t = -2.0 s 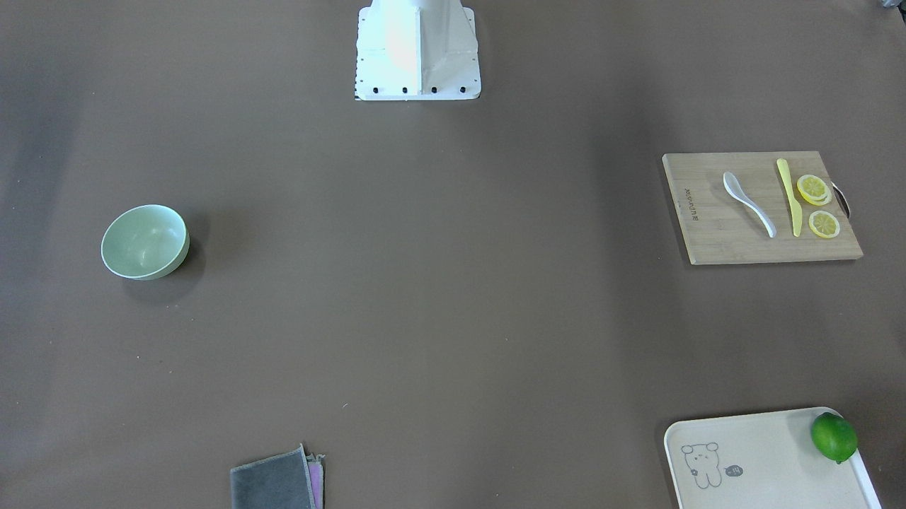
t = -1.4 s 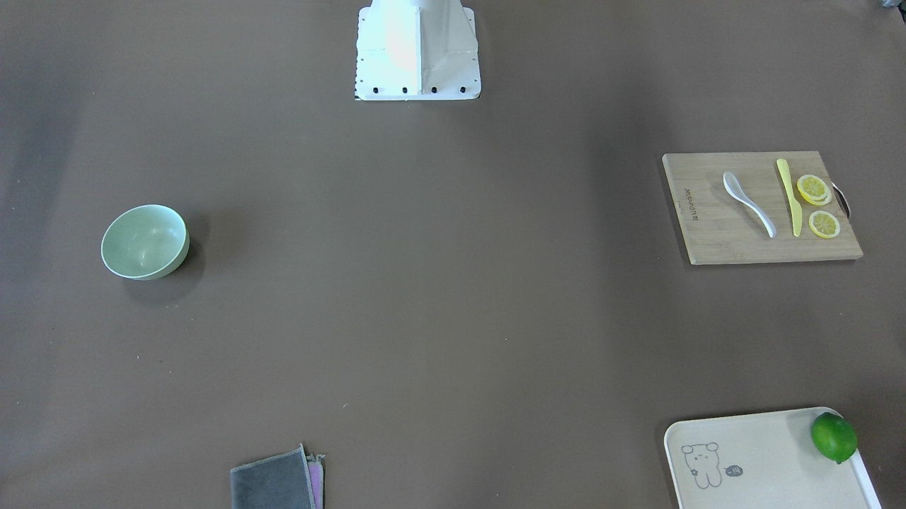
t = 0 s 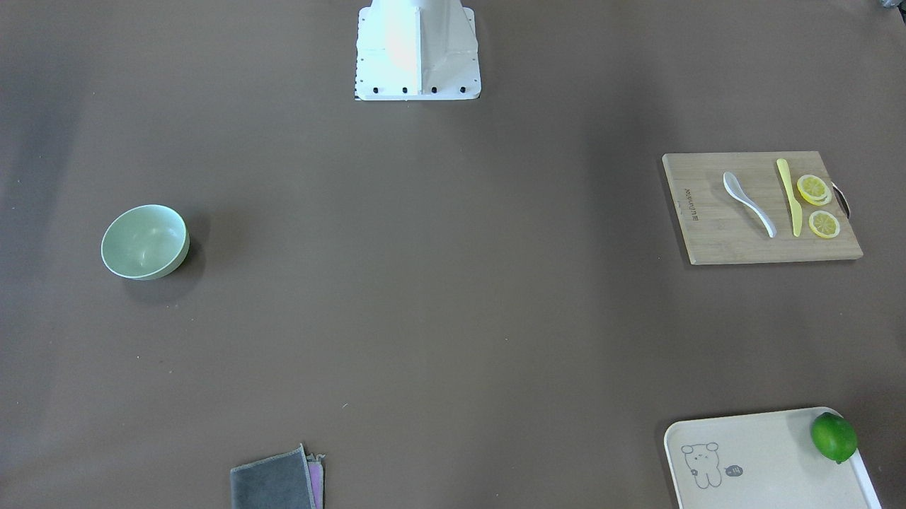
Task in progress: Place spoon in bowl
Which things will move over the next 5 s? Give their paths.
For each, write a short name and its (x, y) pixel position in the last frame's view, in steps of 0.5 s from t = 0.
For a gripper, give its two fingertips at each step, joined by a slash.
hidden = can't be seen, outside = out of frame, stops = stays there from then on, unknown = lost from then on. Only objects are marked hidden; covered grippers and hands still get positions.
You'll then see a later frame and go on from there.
pale green bowl: (144, 242) (144, 242) (144, 242) (144, 242) (144, 242) (144, 242) (158, 240) (173, 237) (188, 235) (269, 222) (368, 207)
robot's left gripper: outside outside outside outside outside/(899, 163) (881, 179)/(835, 176) (871, 180)/(825, 177) (870, 181)/(824, 177) (840, 177)/(799, 179) (804, 188)/(767, 194) (794, 194)/(760, 200)
robot's right gripper: outside outside outside outside (10, 190)/outside (80, 213)/(27, 219) (112, 239)/(63, 245) (126, 246)/(93, 250) (144, 243)/(141, 243) (269, 233)/(267, 233) (350, 211)/(348, 211)

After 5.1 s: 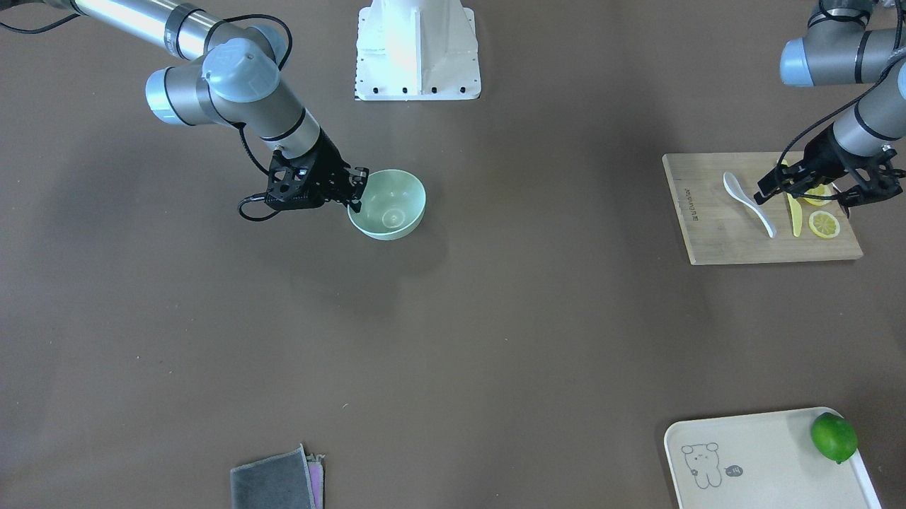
pale green bowl: (386, 204) (398, 204) (407, 204) stops
white spoon: (747, 202) (747, 202) (747, 202) (748, 202) (750, 201) (697, 199) (624, 199) (552, 199) (472, 199) (443, 210) (416, 219)
robot's left gripper: (792, 195)/(758, 200) (781, 200)/(751, 205) (777, 200)/(747, 205) (772, 206)/(747, 209) (765, 209)/(750, 211) (751, 210)/(749, 211) (692, 214)/(690, 214) (565, 213)/(563, 214) (458, 206)/(455, 206) (439, 207)/(417, 210) (544, 193)/(496, 194)
robot's right gripper: (358, 208)/(356, 208) (376, 200)/(374, 200) (387, 200)/(368, 202) (389, 175)/(343, 178) (332, 165)/(284, 167) (275, 175)/(224, 177) (175, 185)/(121, 189) (74, 182)/(16, 189) (14, 178)/outside outside outside

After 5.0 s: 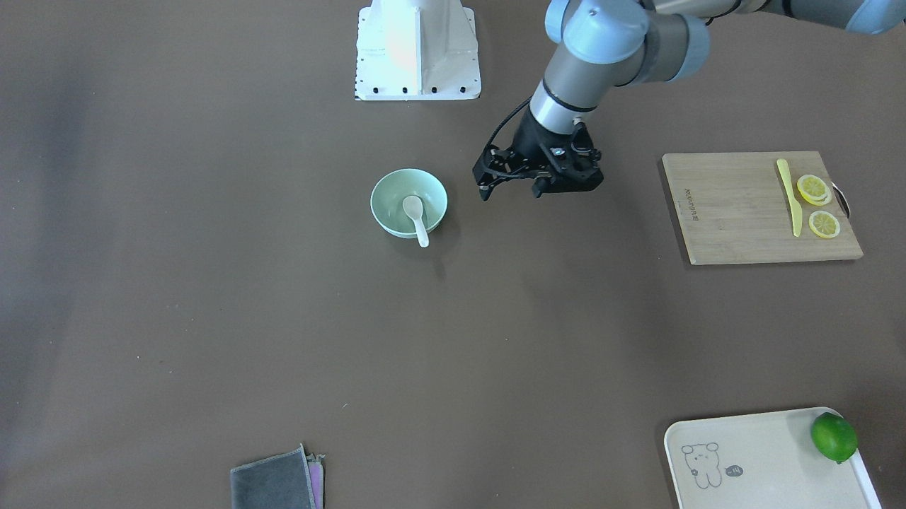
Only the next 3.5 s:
robot's left gripper: (532, 195)/(484, 198) (674, 186)/(620, 178) (854, 189)/(797, 173) outside outside stops

